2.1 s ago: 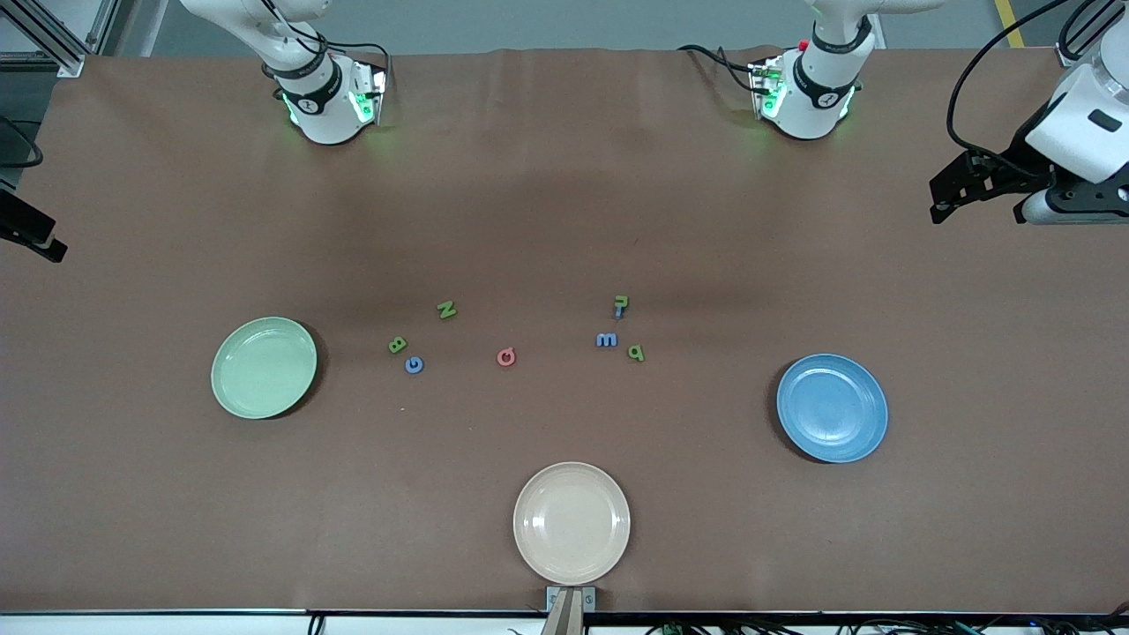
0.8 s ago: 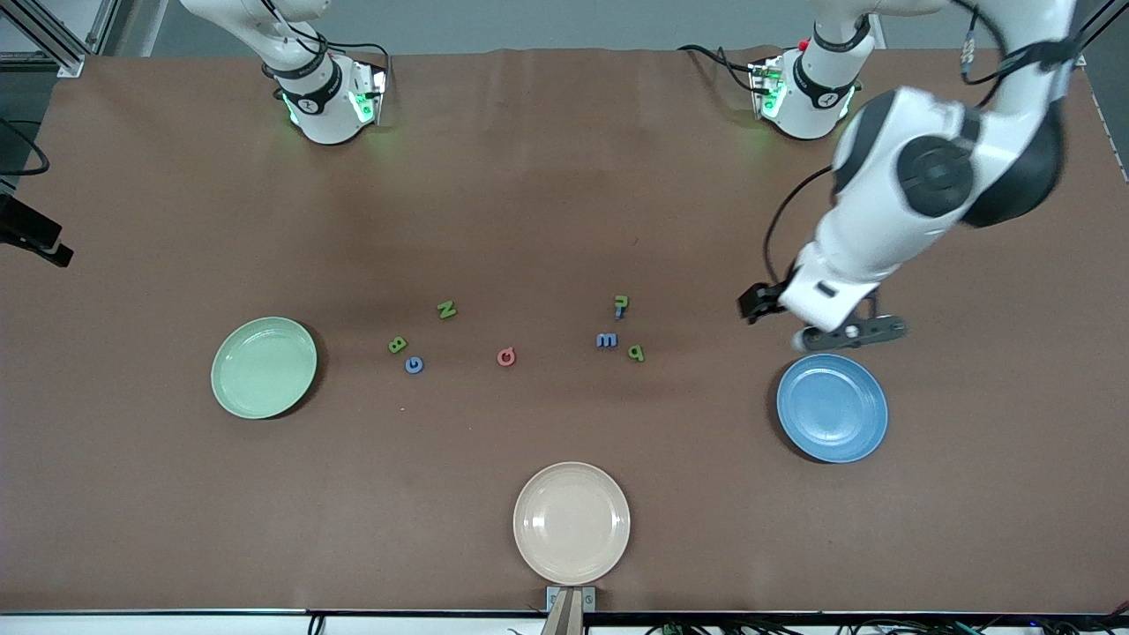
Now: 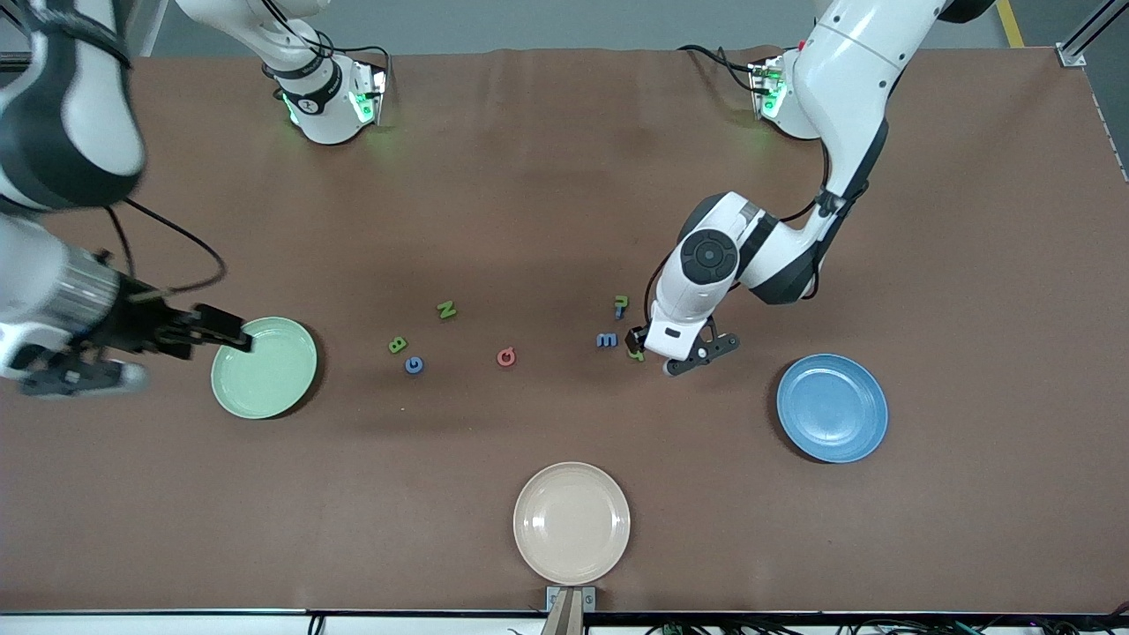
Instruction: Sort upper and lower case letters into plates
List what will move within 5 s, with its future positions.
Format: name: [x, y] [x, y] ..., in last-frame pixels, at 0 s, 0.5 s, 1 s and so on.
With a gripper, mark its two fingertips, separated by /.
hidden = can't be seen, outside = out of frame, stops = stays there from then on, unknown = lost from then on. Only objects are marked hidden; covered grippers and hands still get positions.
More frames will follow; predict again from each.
red letter Q: [506, 356] [506, 356] [506, 356] [506, 356] [506, 356] [506, 356] [482, 357] [428, 360] [374, 362] [306, 366] [255, 370]
green letter p: [635, 353] hidden hidden hidden hidden hidden hidden hidden hidden [827, 413] [827, 413]
robot's left gripper: [640, 348]/[679, 330] [617, 358]/[649, 342] [624, 361]/[642, 352] [659, 394]/[671, 388] [776, 429]/[789, 423] [826, 417]/[847, 409] [739, 410]/[783, 392] [643, 372]/[687, 362] [593, 351]/[635, 344] [587, 345]/[619, 339] [594, 346]/[613, 342]
robot's right gripper: [194, 352]/[250, 344] [334, 346]/[390, 340] [445, 327]/[493, 332] [475, 341]/[520, 350] [482, 346]/[523, 355] [495, 348]/[527, 355] [502, 352]/[523, 357] [497, 360]/[514, 363] [409, 360]/[428, 361] [298, 360]/[317, 358] [235, 365]/[253, 363]

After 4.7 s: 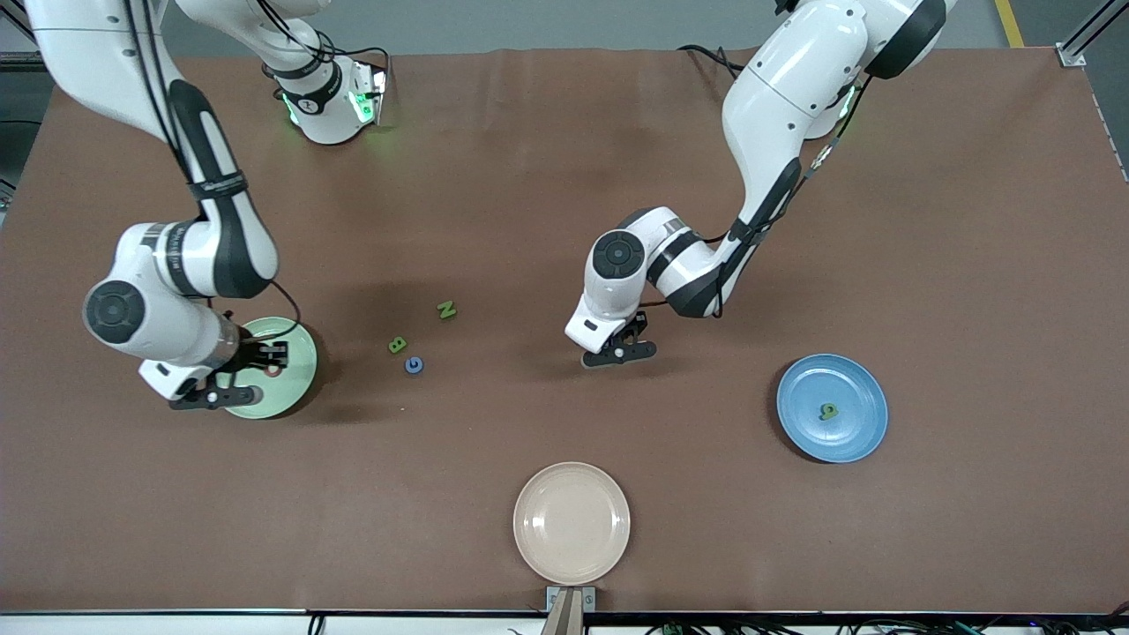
red letter Q: [272, 369] [243, 370] [247, 372] [247, 372] [247, 372] [247, 372] [247, 372] [247, 372] [247, 372] hidden hidden
robot's left gripper: [591, 345]/[616, 340] [603, 357]/[623, 353] [701, 427]/[723, 421] [817, 435]/[840, 432] [818, 423]/[857, 417] [715, 383]/[763, 369] [623, 334]/[662, 316] [603, 320]/[633, 299] [612, 315]/[629, 302] [622, 323]/[625, 320] [680, 374]/[685, 371]
robot's right gripper: [262, 365]/[281, 363] [235, 367]/[253, 365] [236, 370]/[254, 369] [231, 364]/[279, 359] [352, 356]/[401, 349] [393, 368]/[438, 360] [399, 370]/[441, 360] [408, 368]/[434, 362] [412, 366]/[428, 362] [324, 368]/[341, 362] [248, 379]/[265, 375]

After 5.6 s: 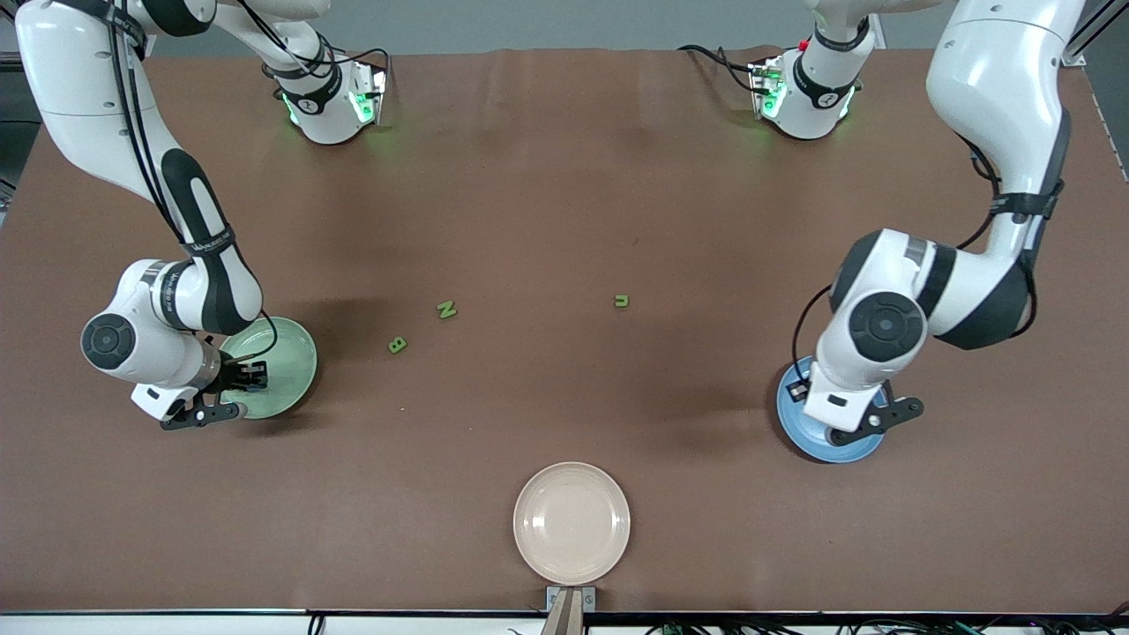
robot's left gripper: [817, 390]/[822, 388] [836, 397]/[847, 392] [779, 392]/[822, 372] [647, 330]/[687, 305] [608, 298]/[642, 280] [608, 302]/[635, 290] [611, 304]/[635, 294] [612, 309]/[634, 299] [611, 308]/[632, 298] [611, 306]/[628, 299] [618, 313]/[631, 308]
robot's right gripper: [245, 387]/[262, 383] [232, 386]/[273, 377] [317, 355]/[366, 358] [347, 343]/[388, 363] [362, 331]/[399, 354] [367, 332]/[401, 355] [384, 333]/[415, 352] [391, 338]/[412, 351] [398, 343]/[408, 350] [396, 337]/[408, 343] [310, 342]/[324, 345]

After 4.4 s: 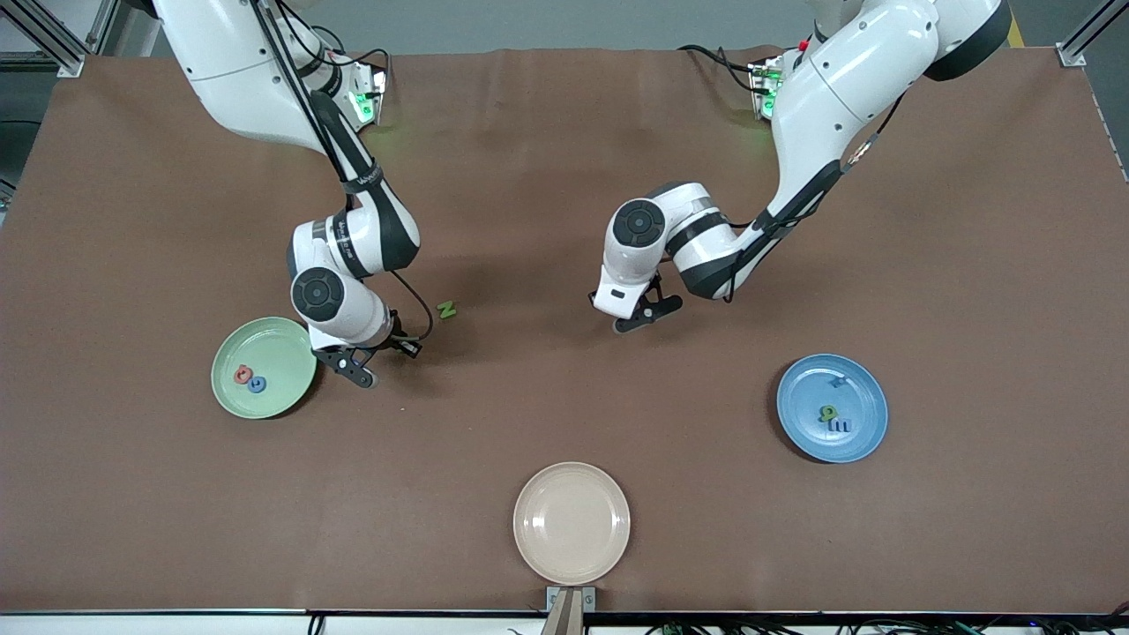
robot's left gripper: [611, 306]/[629, 299] [614, 307]/[627, 302] [665, 377]/[679, 370] [767, 428]/[782, 423] [834, 440]/[851, 437] [807, 423]/[834, 418] [801, 426]/[849, 415] [825, 440]/[880, 431] [866, 424]/[927, 415] [927, 388]/[994, 381] [925, 367]/[996, 360]
robot's right gripper: [398, 338]/[409, 345] [329, 339]/[342, 343] [254, 347]/[268, 350] [255, 339]/[268, 342] [253, 343]/[267, 346] [324, 330]/[369, 345] [345, 313]/[391, 334] [390, 314]/[427, 342] [414, 298]/[445, 329] [429, 291]/[457, 321] [433, 295]/[455, 321]

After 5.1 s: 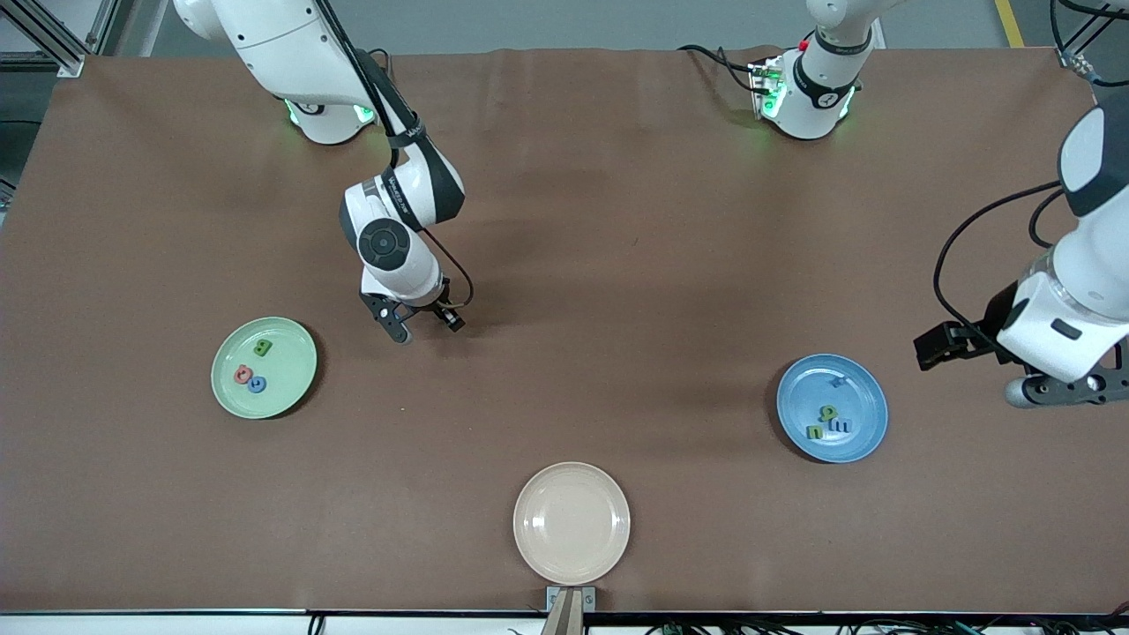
green letter N: [446, 310] [446, 310] [446, 310] [446, 310] [446, 310] [446, 310] hidden hidden hidden [280, 370] [284, 371]
robot's left gripper: [924, 363]/[996, 356] [916, 324]/[991, 314] [926, 296]/[1002, 286] [933, 260]/[1009, 253] stops
robot's right gripper: [434, 295]/[455, 321] [445, 294]/[464, 317] [442, 298]/[459, 320] [436, 301]/[452, 323] [437, 302]/[452, 323] [442, 302]/[455, 321] [444, 306]/[453, 318] [427, 316]/[438, 328] [304, 354]/[319, 362] [260, 365]/[276, 372] [276, 368]/[291, 374]

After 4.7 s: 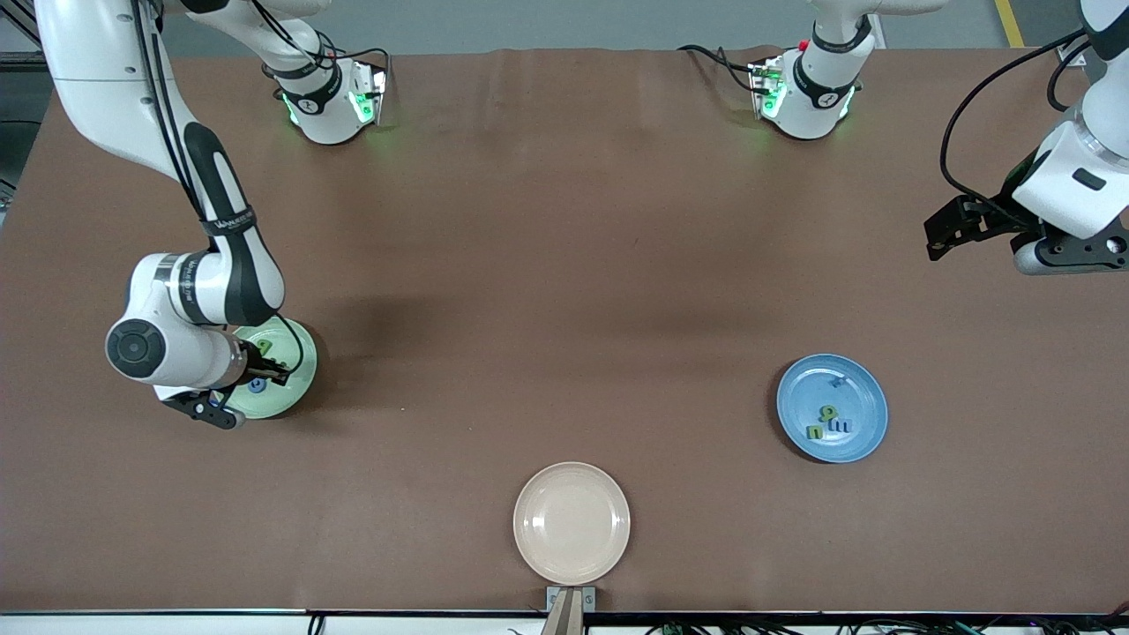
robot's left gripper: [933, 255]/[1009, 251] [933, 256]/[1009, 252] [933, 257]/[1009, 253] [929, 258]/[1005, 255] [936, 265]/[1015, 266] [932, 265]/[1011, 266] [954, 255]/[1032, 253] stops
robot's right gripper: [269, 365]/[284, 372] [275, 365]/[295, 373] [224, 318]/[273, 333] [157, 258]/[216, 266] [41, 250]/[110, 253] [11, 260]/[86, 263] [5, 258]/[81, 261] [5, 258]/[81, 261] outside/[68, 258] stops

